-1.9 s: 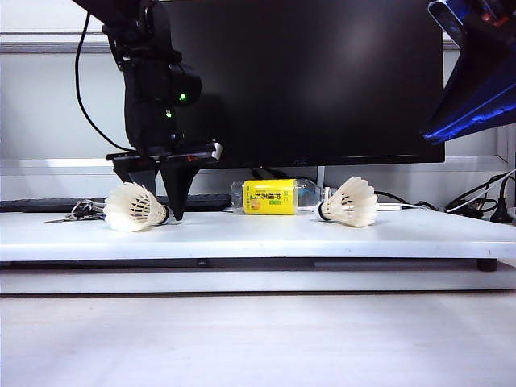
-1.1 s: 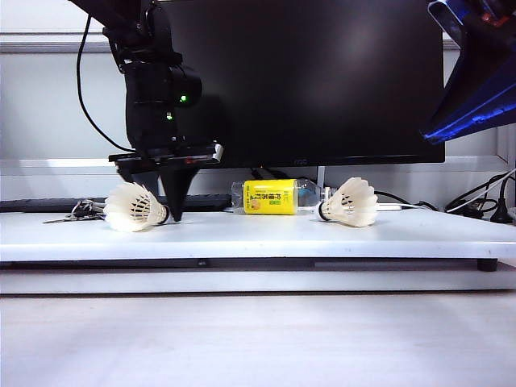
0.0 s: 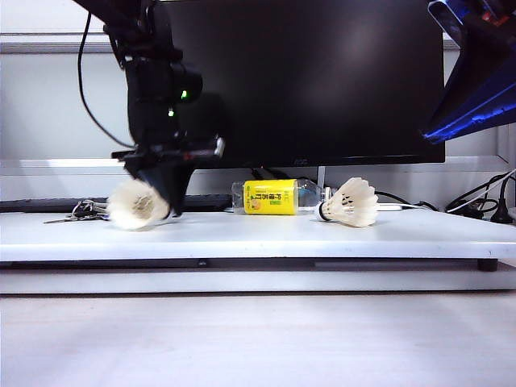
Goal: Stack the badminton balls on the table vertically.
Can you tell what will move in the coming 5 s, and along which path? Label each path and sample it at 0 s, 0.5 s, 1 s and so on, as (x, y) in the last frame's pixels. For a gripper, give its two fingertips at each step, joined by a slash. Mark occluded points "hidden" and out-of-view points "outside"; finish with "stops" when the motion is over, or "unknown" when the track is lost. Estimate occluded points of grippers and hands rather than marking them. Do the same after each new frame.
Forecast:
white feather shuttlecock: (138, 205) (197, 163) (239, 140) (245, 124) (234, 69) (218, 19) hidden hidden (147, 85) (163, 150) (159, 191)
robot's left gripper: (166, 217)/(178, 217) (221, 155)/(232, 151) (256, 130)/(267, 125) (268, 121)/(278, 116) (254, 55)/(264, 49) outside outside outside (147, 18)/(161, 15) (163, 109)/(177, 108) (161, 156)/(175, 157)

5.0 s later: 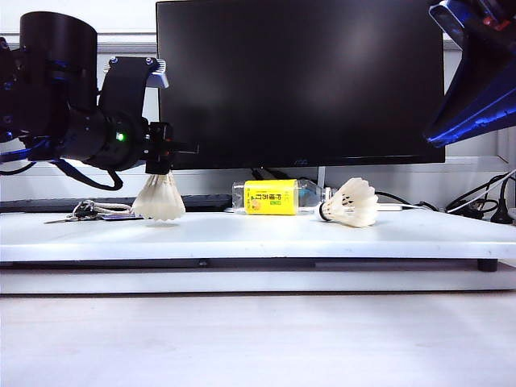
robot's left gripper: (161, 156)/(175, 157) (160, 163)/(176, 164) (165, 173)/(187, 176) (143, 95)/(186, 98) (65, 68)/(112, 56) (54, 117)/(100, 101) (19, 146)/(64, 137) (82, 119)/(117, 83) (92, 111)/(125, 71) (100, 104)/(131, 58) (97, 107)/(128, 61)
robot's right gripper: (425, 140)/(430, 144) (425, 140)/(430, 144) (425, 140)/(430, 144) (432, 146)/(437, 150) (415, 99)/(430, 106) (351, 116)/(363, 122) (304, 144)/(338, 158) (285, 177)/(325, 191) (298, 200)/(338, 206) (302, 206)/(335, 211) (302, 213)/(331, 217)

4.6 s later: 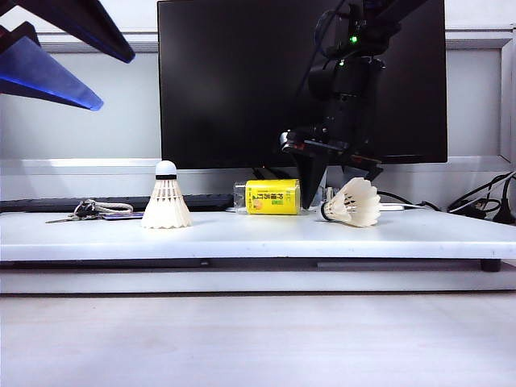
robot's right gripper: (303, 209)/(335, 213) (302, 213)/(327, 216) (305, 219)/(331, 221) (313, 220)/(328, 221) (310, 208)/(325, 209) (313, 210)/(328, 211) (312, 210)/(327, 211) (311, 209)/(326, 211) (311, 209)/(327, 212) (313, 218)/(330, 220) (313, 218)/(328, 220)

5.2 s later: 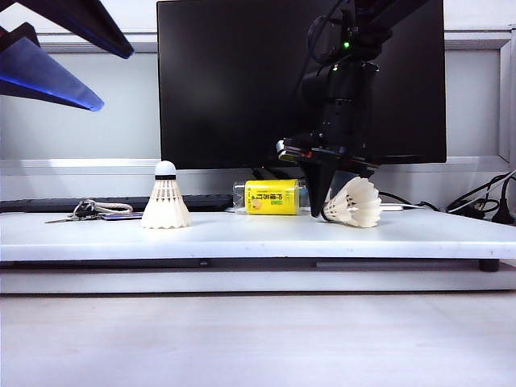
white feather shuttlecock: (351, 203) (350, 203) (312, 181) (254, 147) (195, 107) (174, 73) (168, 43) (194, 17) (213, 2) (217, 1) hidden
robot's left gripper: (100, 105)/(129, 54) (101, 105)/(129, 54) (101, 105)/(129, 54) (95, 110)/(126, 66) (83, 116)/(118, 83) (19, 91)/(59, 62) (15, 92)/(55, 61) (7, 75)/(47, 43) (6, 77)/(46, 44) (12, 73)/(49, 37) (18, 61)/(54, 23)
robot's right gripper: (312, 218)/(327, 219) (311, 216)/(324, 218) (278, 190)/(291, 195) (220, 131)/(230, 140) (160, 76)/(170, 87) (135, 44)/(144, 55) (131, 5)/(140, 18) outside outside outside outside

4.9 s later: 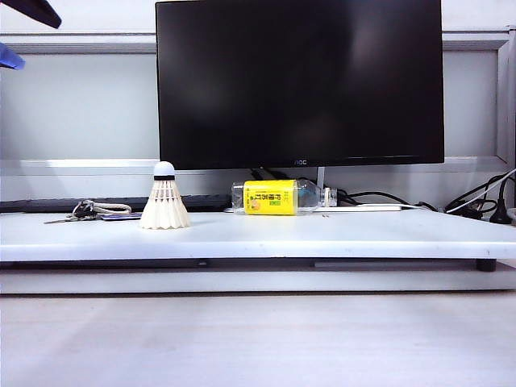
white feather shuttlecock: hidden hidden hidden hidden hidden (277, 9) (214, 30) (184, 75) (157, 101) (162, 138) (164, 150)
robot's left gripper: (18, 62)/(54, 23) (22, 58)/(56, 16) (21, 52)/(55, 8) (12, 37)/outside outside outside outside outside outside/(4, 3) stops
robot's right gripper: outside outside outside outside outside outside outside (172, 34)/(182, 46) (144, 65)/(155, 75) (147, 103)/(159, 111) (148, 117)/(160, 124)

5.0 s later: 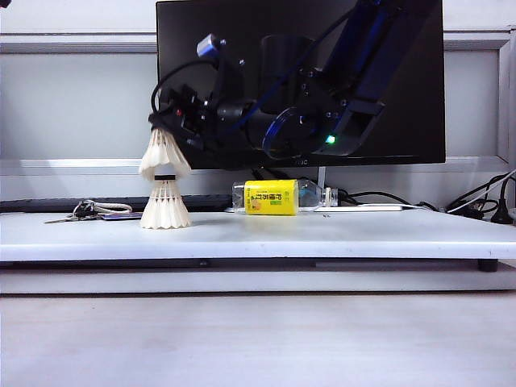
white feather shuttlecock: (164, 150) (164, 157) (163, 167) (163, 174) stops
robot's left gripper: outside/(4, 4) outside/(4, 4) outside/(3, 4) outside/(3, 4) outside outside outside outside outside outside outside
robot's right gripper: (148, 116)/(160, 123) (147, 123)/(159, 130) (146, 127)/(160, 134) (142, 117)/(162, 127) (170, 28)/(188, 42) outside outside outside outside outside outside

